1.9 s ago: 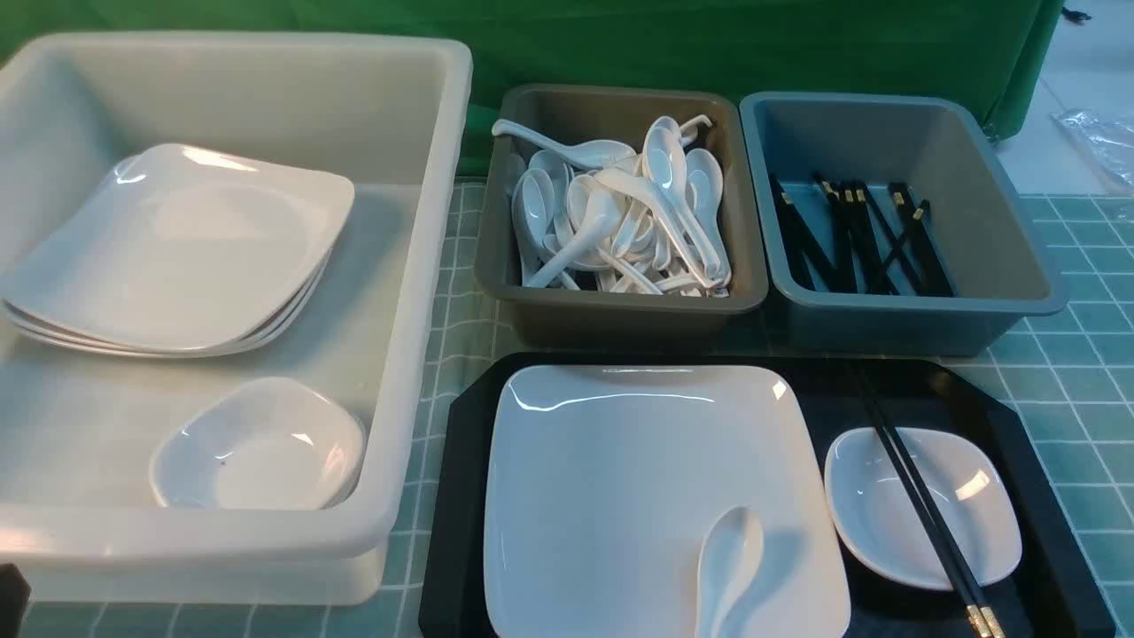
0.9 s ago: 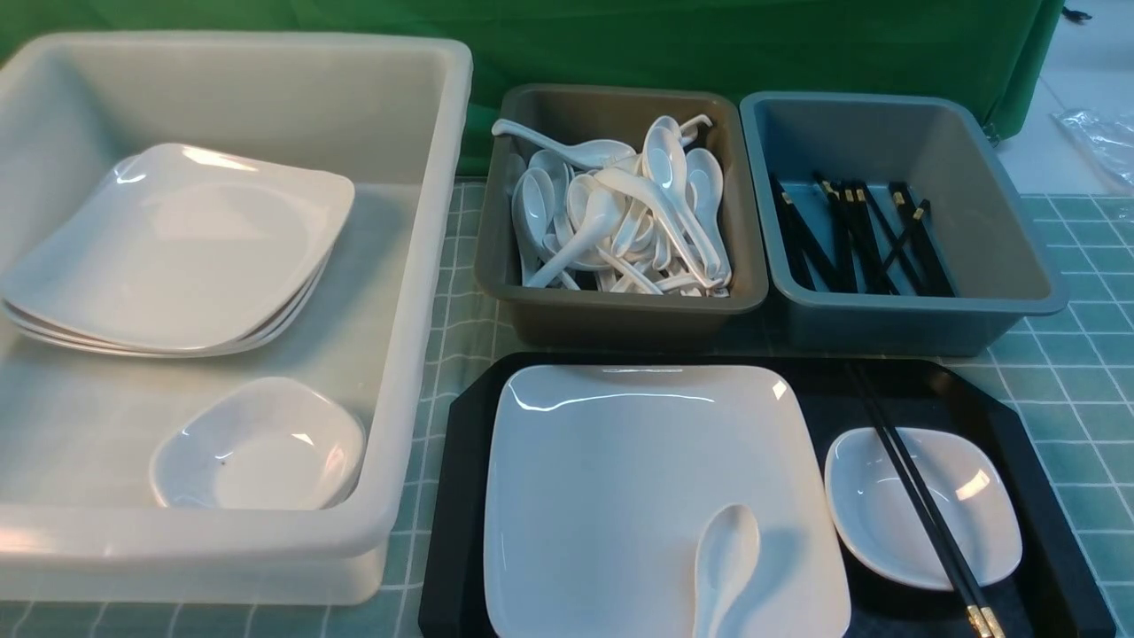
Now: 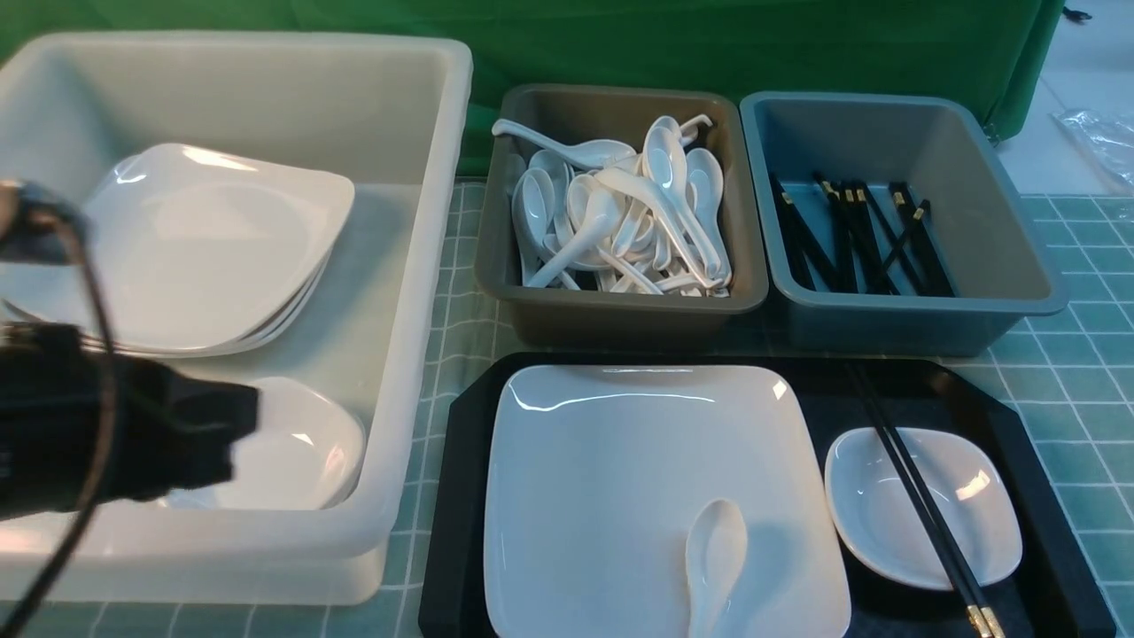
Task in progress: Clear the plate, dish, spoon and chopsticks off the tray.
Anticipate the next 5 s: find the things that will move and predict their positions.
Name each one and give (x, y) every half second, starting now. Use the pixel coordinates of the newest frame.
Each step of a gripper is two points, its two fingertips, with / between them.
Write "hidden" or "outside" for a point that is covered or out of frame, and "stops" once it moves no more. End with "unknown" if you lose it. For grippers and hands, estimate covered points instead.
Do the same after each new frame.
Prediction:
black chopsticks: (927, 505) (927, 505) (927, 505) (926, 488) (923, 400) (920, 313) (921, 242) (936, 239) (936, 239) (936, 239) hidden
small white dish: (923, 507) (923, 507) (923, 507) (923, 507) (923, 507) (923, 507) (923, 507) (923, 507) (922, 505) (882, 441) (623, 242)
robot's left gripper: (237, 411)/(240, 411) (400, 415)/(403, 416) (391, 386)/(394, 389) (370, 382)/(373, 385) (371, 383)/(373, 386) (359, 306)/(362, 309) (369, 337)/(372, 340) (375, 358)/(378, 361) (376, 363)/(379, 366) (381, 383)/(384, 386) (29, 386)/(33, 389)
robot's right gripper: outside outside (979, 534)/(1021, 519) (899, 513)/(954, 505) (910, 526)/(924, 520) (875, 92)/(889, 91) (896, 144)/(943, 141) (910, 511)/(939, 464) (881, 621)/(904, 547) (897, 553)/(902, 537) (551, 261)/(554, 247)

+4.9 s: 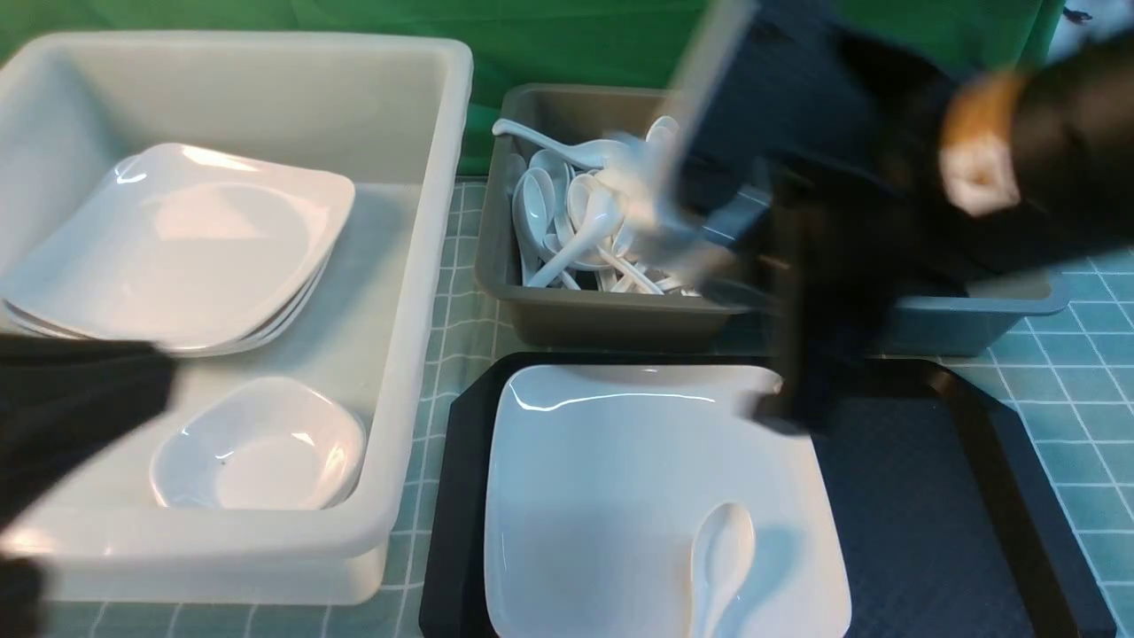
small white dish: (730, 220) (195, 330) (241, 393) (264, 436) (257, 445) stops
white soup spoon: (718, 574) (718, 574) (718, 574) (718, 574) (718, 574) (709, 573) (687, 570) (670, 491) (676, 189) (690, 198) (704, 206)
robot's left gripper: (178, 374)/(181, 377) outside outside outside outside (242, 508)/(245, 510) (258, 504)/(261, 507) (258, 502)/(261, 504) (256, 464)/(259, 467) (282, 451)/(284, 454) (525, 621)/(526, 625)
robot's right gripper: (713, 295)/(717, 282) (178, 401)/(179, 389) (225, 437)/(227, 427) (226, 476)/(245, 397) (409, 183)/(423, 171) (699, 591)/(779, 573) (654, 589)/(727, 582) (647, 542)/(669, 533) (689, 110)/(710, 110) (713, 143)/(768, 135) (898, 224)/(904, 221)

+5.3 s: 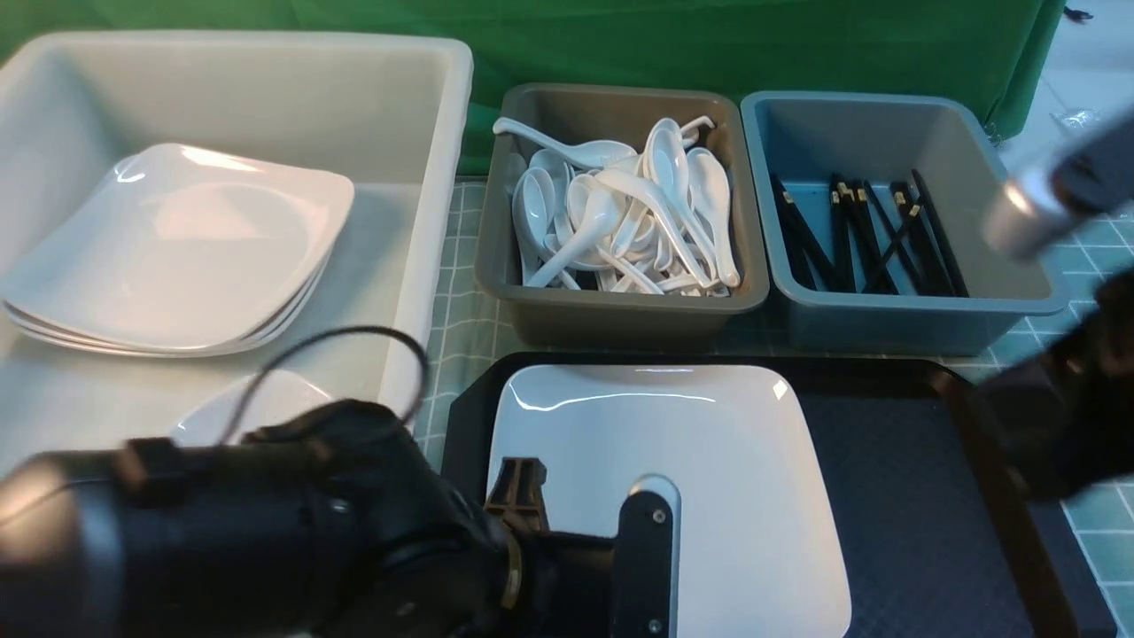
white square plate: (663, 512) (663, 512) (668, 489) (673, 530) (569, 372) (214, 186) (148, 238) (163, 239) (175, 239) stops
robot's left gripper: (552, 615)/outside (538, 601)/outside (544, 588)/(530, 622) (607, 615)/(605, 620) (545, 398)/(546, 408) (177, 240)/(180, 246) (167, 232)/(170, 238) (211, 295)/(213, 300) (195, 278)/(238, 331) (308, 239)/(319, 246) (249, 409)/(251, 411)
robot's right gripper: (983, 402)/(991, 396) (1088, 425)/(1098, 416) (1089, 430)/(1100, 421) (1090, 413)/(1103, 402) outside (1104, 162)/(1108, 161) (1102, 242)/(1106, 239) (1107, 273)/(1110, 271) (1106, 314)/(1109, 312) (1117, 364)/(1123, 360) (1117, 370)/(1127, 362)

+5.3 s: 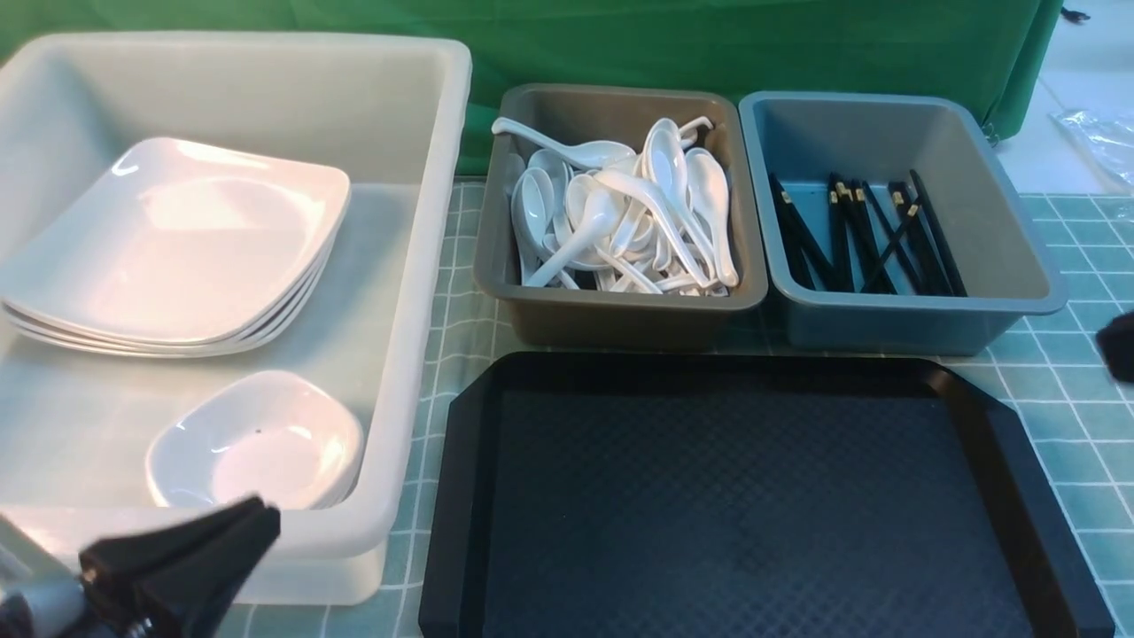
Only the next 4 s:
robot's left gripper: (269, 537)/(271, 538) (269, 597)/(271, 598) (269, 601)/(271, 603) (269, 601)/(271, 603) (47, 534)/(51, 535) (47, 590)/(51, 590) stops

